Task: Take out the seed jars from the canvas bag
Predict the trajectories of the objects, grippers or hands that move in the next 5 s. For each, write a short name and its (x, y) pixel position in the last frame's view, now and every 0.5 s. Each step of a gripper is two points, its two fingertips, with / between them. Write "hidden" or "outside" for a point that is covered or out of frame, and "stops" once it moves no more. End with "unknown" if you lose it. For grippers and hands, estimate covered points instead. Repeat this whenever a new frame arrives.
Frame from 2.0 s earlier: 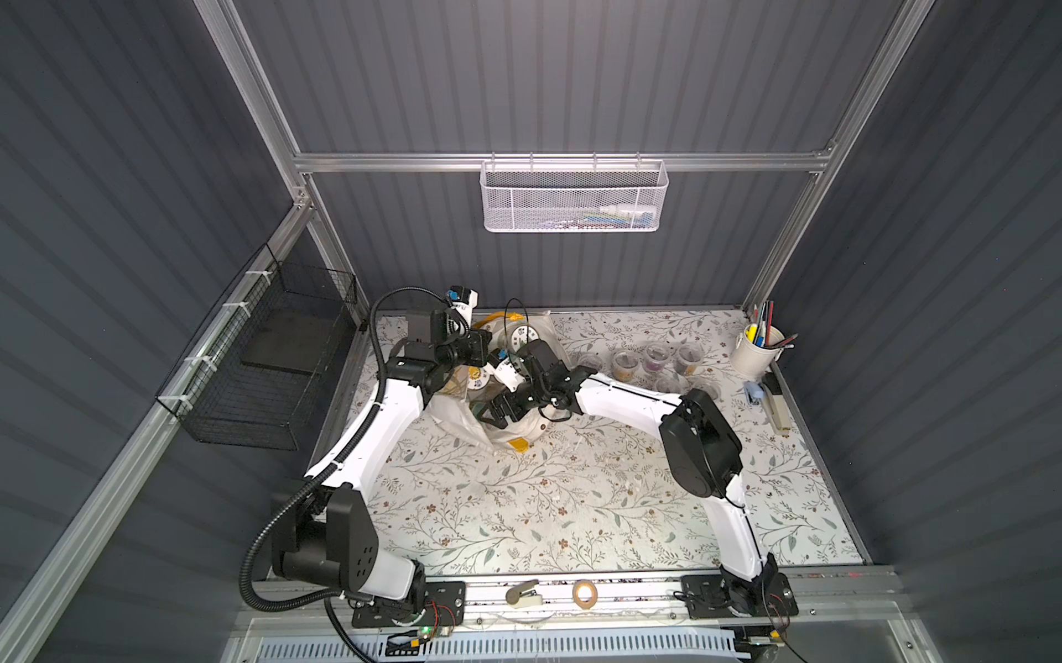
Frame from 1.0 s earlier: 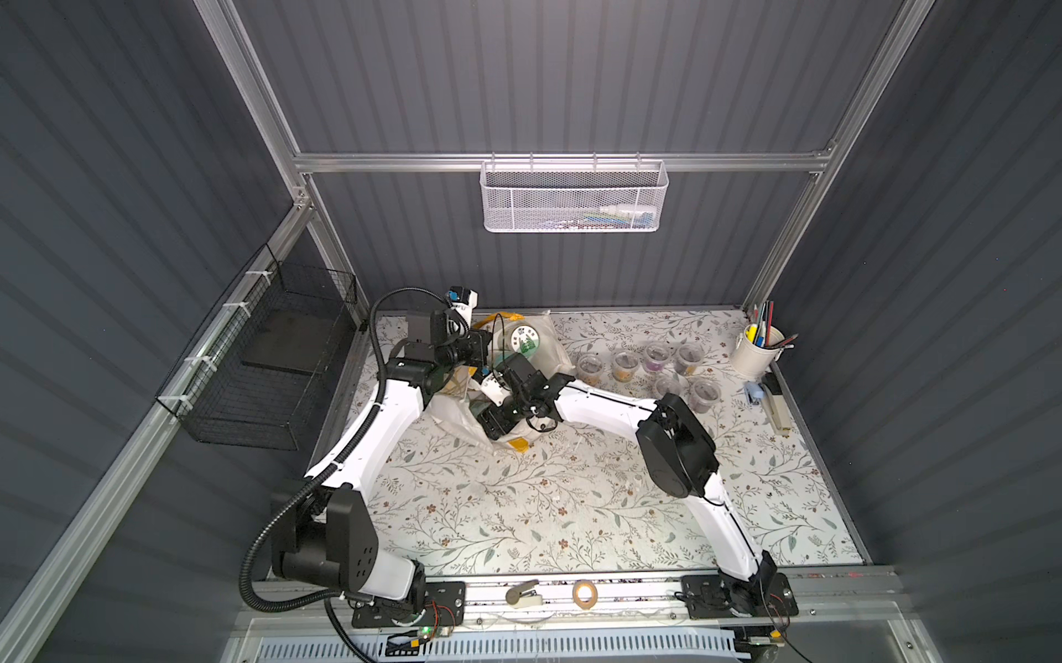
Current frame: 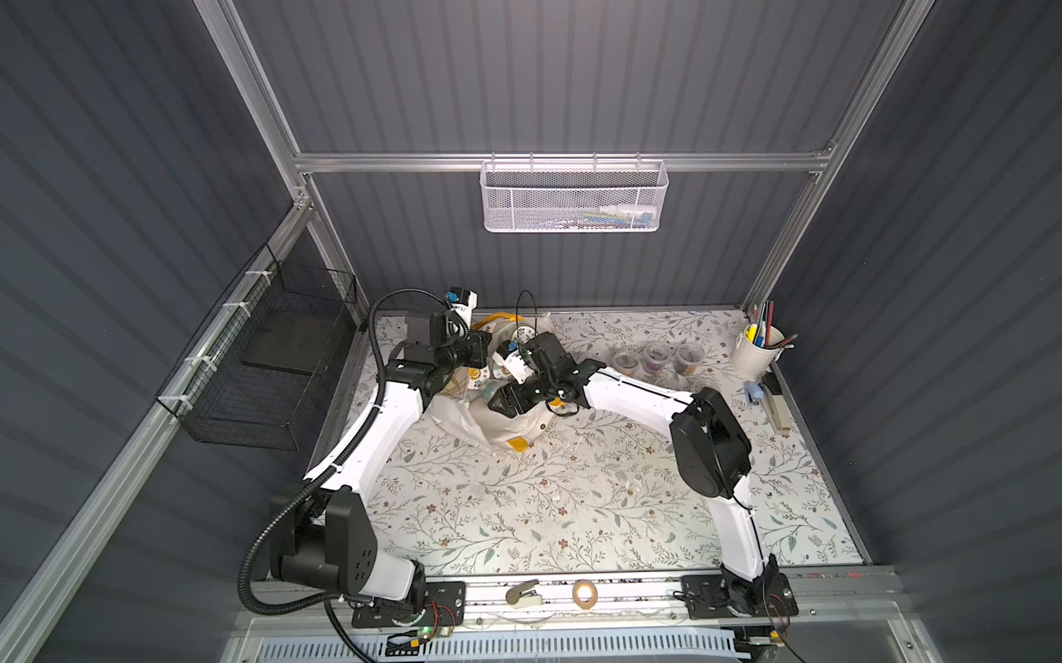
small clear seed jar: (503, 404) (549, 398) (604, 409) (634, 423) (631, 425) (630, 425) (628, 422) (628, 411) (633, 399) stops
robot's right gripper: (489, 406)/(508, 394) (529, 400)/(547, 390) (591, 412)/(612, 410) (624, 417)/(650, 422) (624, 409)/(652, 415) (618, 426)/(651, 427) (619, 427)/(647, 427) (617, 404)/(644, 405) (614, 381)/(648, 381) (544, 378)/(568, 367) (500, 380)/(524, 369)

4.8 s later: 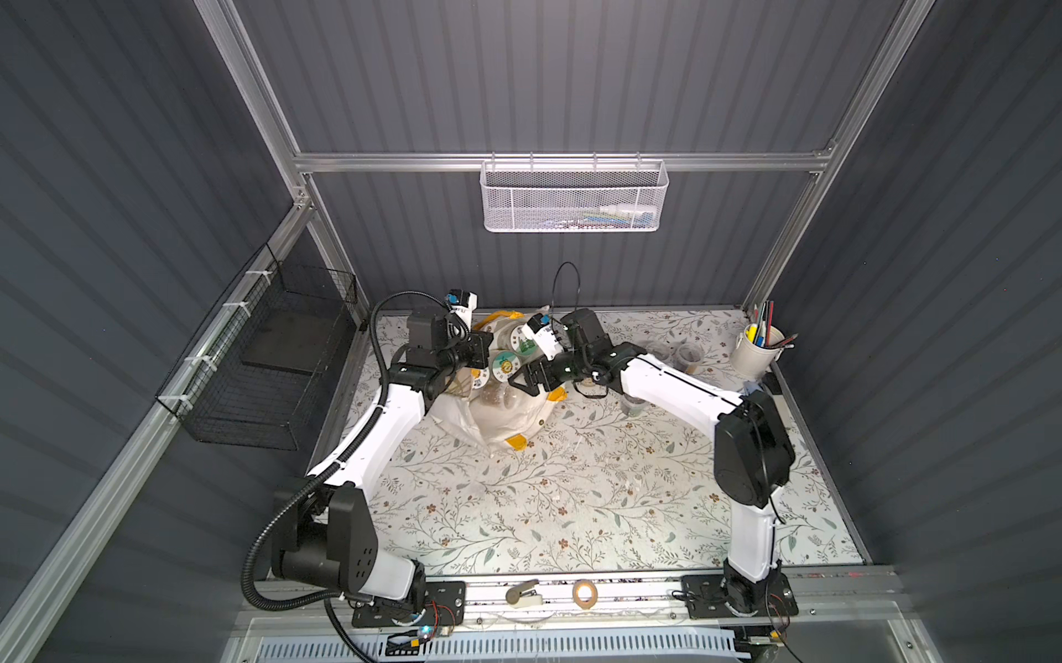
small clear jar with reddish seeds: (493, 396) (493, 396) (493, 396) (493, 398) (494, 401) (497, 405) (510, 390) (545, 401) (587, 400) (601, 398) (603, 399)
robot's right gripper: (510, 382)/(533, 368) (494, 382)/(519, 372) (488, 392)/(515, 382) (489, 400)/(517, 391) (485, 404)/(512, 395) (487, 411)/(508, 403) (500, 388)/(521, 379) (535, 406)/(556, 395) (585, 401)/(609, 393) stops

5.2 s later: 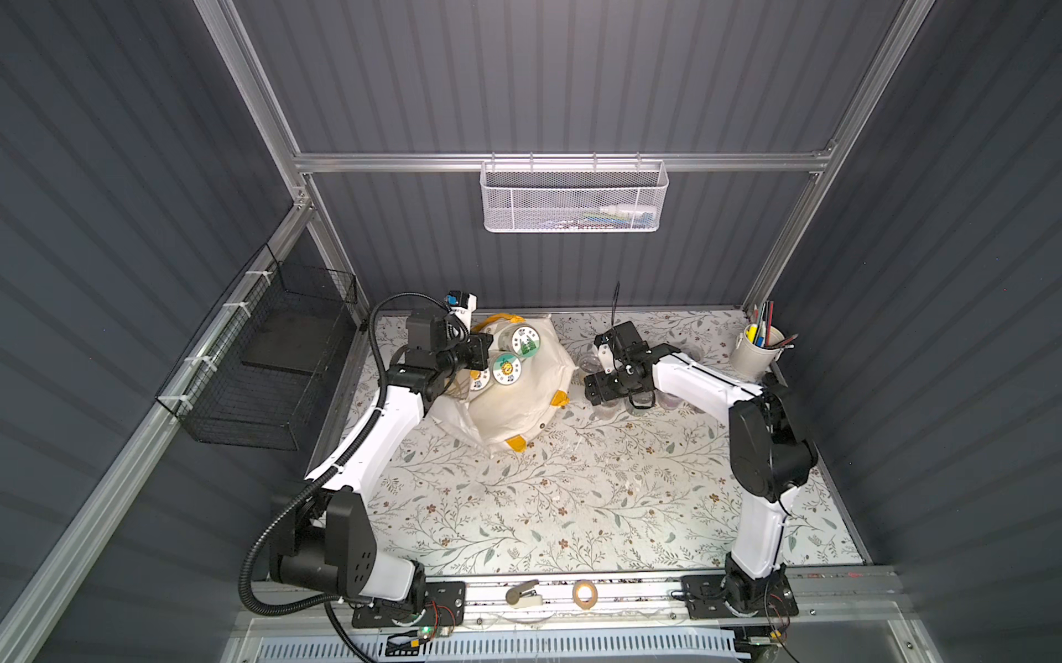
large seed jar with green label: (523, 341) (523, 341) (523, 341) (523, 341) (523, 341) (521, 340) (517, 340) (512, 339) (507, 338) (505, 339) (502, 347)
robot's right gripper: (586, 395)/(617, 387) (567, 373)/(595, 362) (510, 374)/(539, 370) (496, 371)/(523, 384) (493, 358)/(520, 376) (495, 361)/(524, 379) (492, 359)/(521, 378) (487, 357)/(516, 375) (483, 357)/(512, 374) (482, 359)/(507, 373) (492, 363)/(519, 370)

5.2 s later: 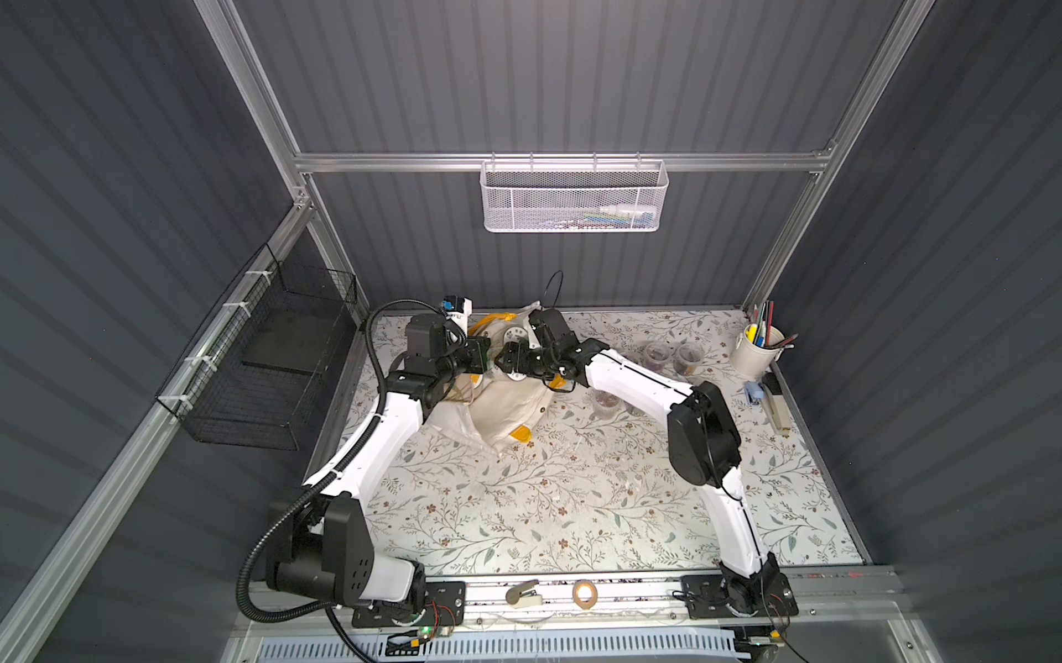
large seed jar with sunflower lid: (513, 360) (547, 376) (581, 392) (616, 408) (651, 420) (687, 433) (709, 440) (709, 438) (709, 437) hidden (710, 433)
robot's right gripper: (496, 361)/(524, 367) (502, 360)/(529, 360) (541, 396)/(567, 387) (614, 410)/(646, 404) (670, 421)/(707, 425) (694, 431)/(734, 436) (687, 405)/(731, 414) (590, 378)/(625, 370) (513, 367)/(543, 349) (496, 376)/(526, 359) (486, 368)/(516, 353)

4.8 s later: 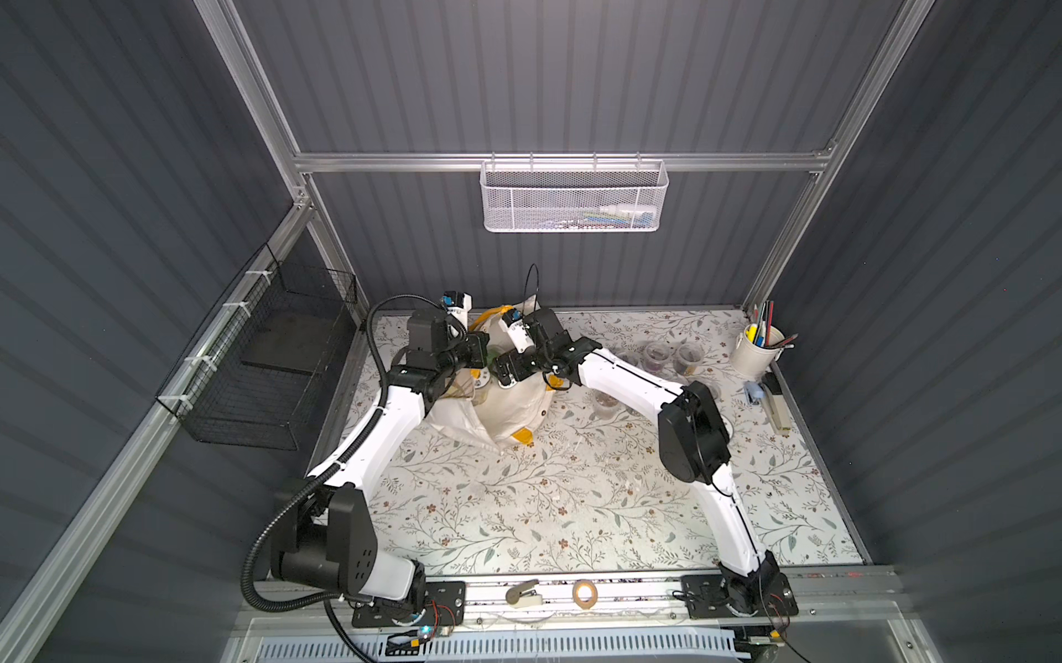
large seed jar with green label: (503, 370) (503, 370) (503, 368) (503, 366) (503, 366) (503, 366) (503, 366) (510, 371) (531, 388) (571, 413) (626, 438)
robot's right gripper: (489, 370)/(519, 354) (486, 372)/(516, 359) (491, 370)/(520, 361) (496, 371)/(524, 366) (495, 372)/(524, 366) (494, 381)/(521, 374) (495, 382)/(520, 376) (507, 378)/(533, 369) (529, 402)/(555, 391) (572, 435)/(599, 422) (625, 457)/(658, 451)

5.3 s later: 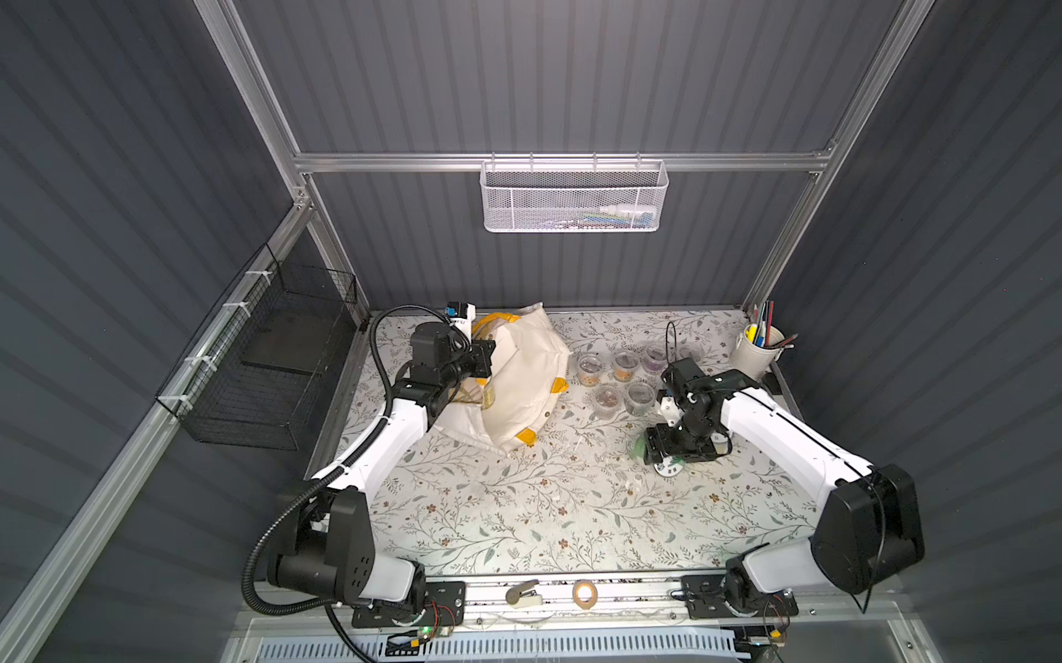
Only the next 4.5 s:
robot's right gripper: (647, 462)/(684, 461) (656, 464)/(696, 465) (650, 456)/(692, 458) (643, 447)/(681, 450) (641, 426)/(681, 432) (612, 389)/(649, 386) (508, 386)/(534, 375) (475, 380)/(503, 367) (468, 383)/(499, 371) (466, 387)/(497, 380)

